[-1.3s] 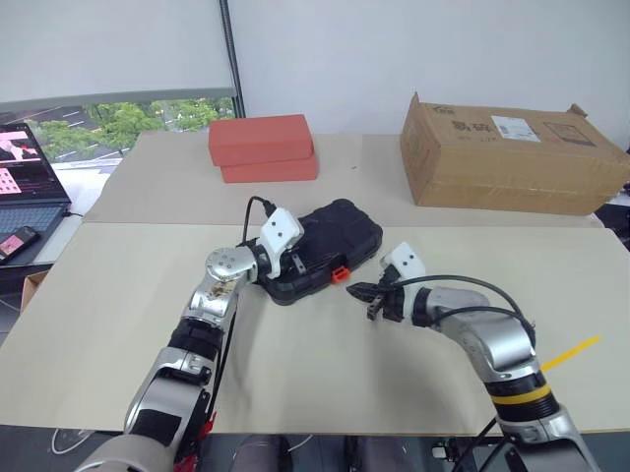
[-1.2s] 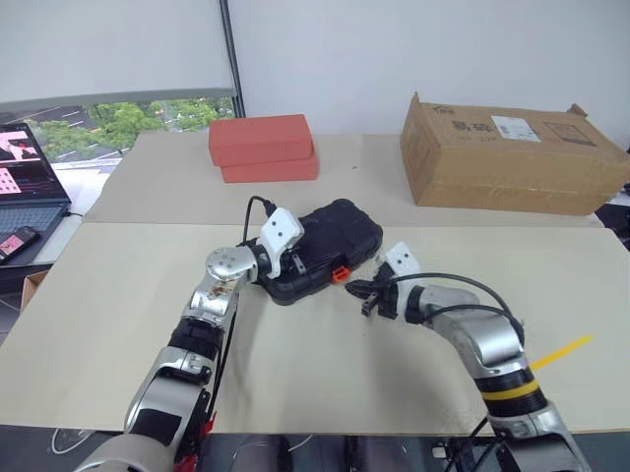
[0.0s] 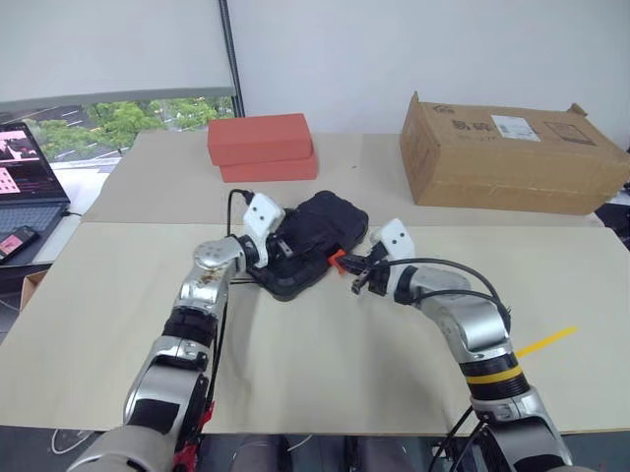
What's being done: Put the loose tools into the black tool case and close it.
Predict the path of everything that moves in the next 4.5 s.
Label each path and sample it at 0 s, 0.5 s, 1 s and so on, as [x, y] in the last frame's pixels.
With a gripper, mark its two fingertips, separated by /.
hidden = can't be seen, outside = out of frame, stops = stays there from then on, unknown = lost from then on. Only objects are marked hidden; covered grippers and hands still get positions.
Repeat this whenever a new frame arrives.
left gripper: [296, 209]/[321, 238] [290, 204]/[315, 229] [291, 204]/[317, 230] [290, 205]/[316, 229] [291, 205]/[318, 230] [292, 206]/[319, 230] [289, 206]/[315, 230] [282, 206]/[310, 230] [280, 206]/[307, 230] [289, 207]/[316, 232]
right gripper: [338, 258]/[337, 262] [352, 268]/[351, 272] [347, 275]/[346, 279] [337, 276]/[337, 279] [350, 271]/[349, 275] [348, 267]/[347, 271] [341, 267]/[340, 271] [335, 265]/[334, 269] [327, 257]/[326, 261] [324, 236]/[323, 240]

